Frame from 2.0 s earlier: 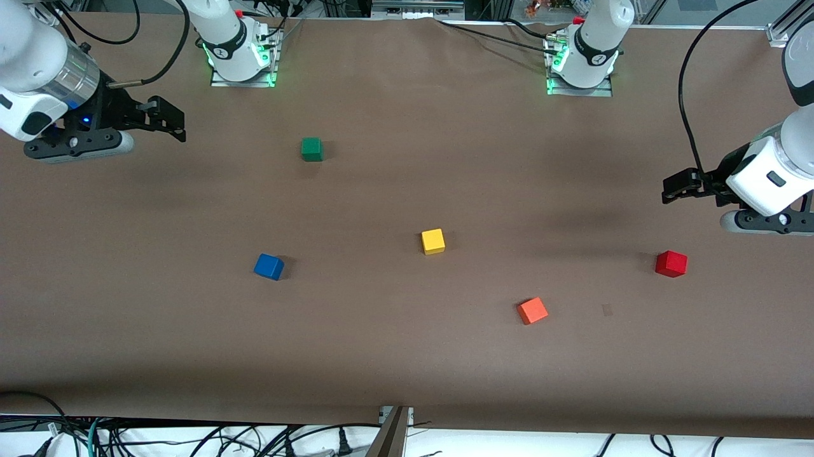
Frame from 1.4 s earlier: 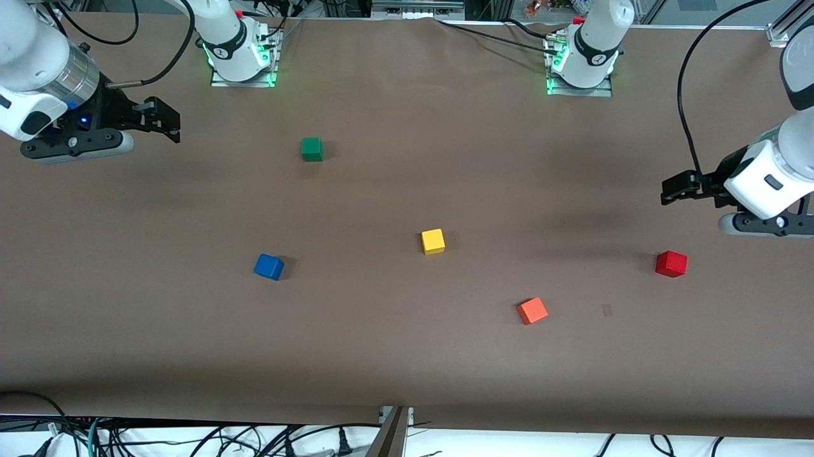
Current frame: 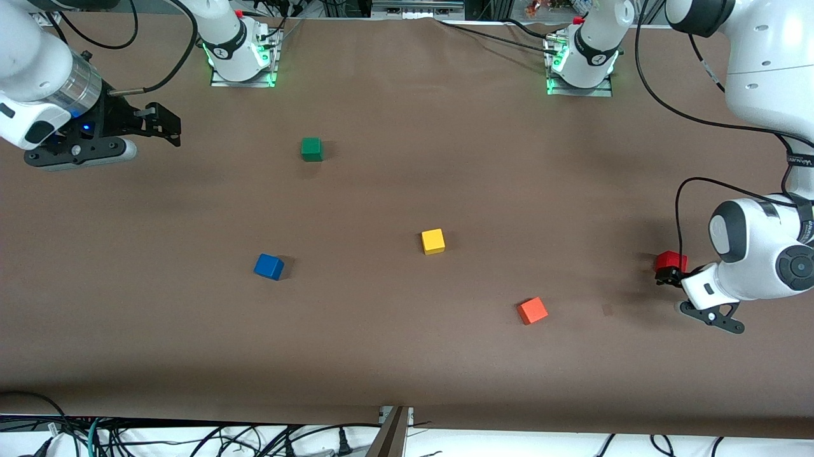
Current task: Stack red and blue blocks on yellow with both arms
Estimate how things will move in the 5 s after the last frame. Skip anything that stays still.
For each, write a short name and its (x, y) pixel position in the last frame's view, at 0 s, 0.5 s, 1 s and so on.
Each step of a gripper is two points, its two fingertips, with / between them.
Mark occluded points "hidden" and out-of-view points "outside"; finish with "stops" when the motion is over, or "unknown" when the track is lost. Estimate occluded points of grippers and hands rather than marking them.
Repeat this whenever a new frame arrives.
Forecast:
blue block: (268, 267) (268, 267) (268, 267) (268, 267) (268, 267) (268, 266) (266, 265) (266, 263) (281, 251) (288, 248) (298, 244)
robot's left gripper: (660, 281)/(696, 295) (659, 271)/(693, 284) (655, 263)/(687, 275) (653, 267)/(672, 274) (562, 270)/(583, 273) (444, 232)/(464, 231) (420, 236)/(440, 233) stops
robot's right gripper: (125, 149)/(176, 143) (127, 151)/(178, 144) (127, 151)/(178, 145) (153, 174)/(199, 168) (222, 242)/(257, 246) (241, 269)/(274, 276) (254, 269)/(283, 277) (255, 268)/(274, 270) (268, 256)/(290, 253) (277, 253)/(299, 251) (282, 251)/(304, 249)

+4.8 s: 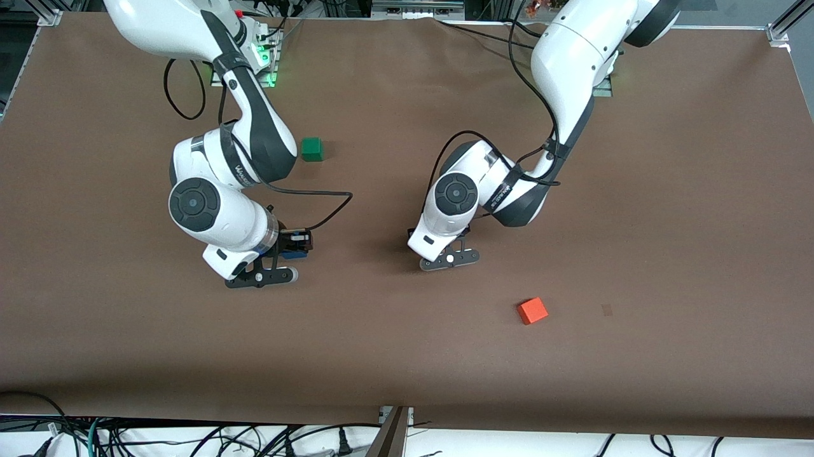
blue block: (293, 246) (310, 240) (328, 235) (364, 226) (415, 217) (428, 222) (434, 225) stops
robot's left gripper: (424, 240)/(444, 237) (421, 240)/(447, 236) (453, 258)/(490, 251) (549, 253)/(594, 251) (632, 228)/(682, 225) (665, 184)/(717, 181) (662, 178)/(711, 175) (663, 184)/(713, 181) (661, 186)/(711, 184) stops
robot's right gripper: (282, 251)/(304, 249) (283, 251)/(305, 249) (294, 246)/(316, 245) (359, 226)/(382, 226) (408, 224)/(430, 223) (422, 231)/(443, 229) (423, 232)/(444, 230) (424, 231)/(445, 229) (421, 232)/(447, 229) (413, 233)/(449, 230) (377, 236)/(417, 237)

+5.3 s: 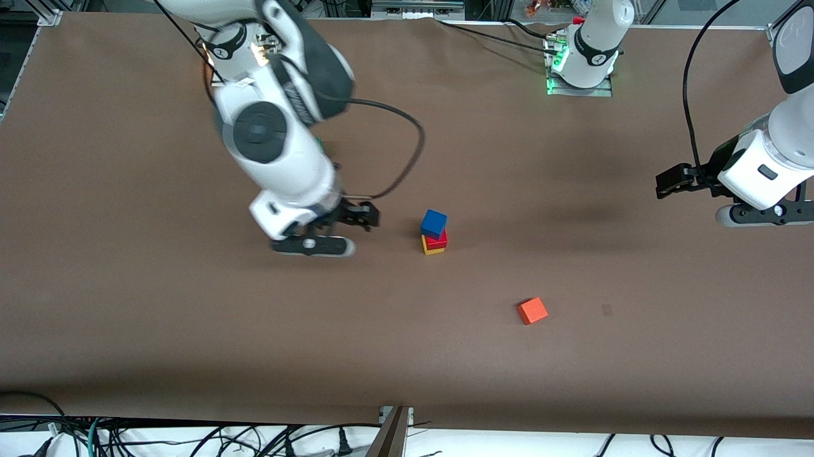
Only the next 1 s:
robot's right gripper: (322, 225)/(366, 227) (239, 167)/(284, 170) (167, 131)/(213, 132)

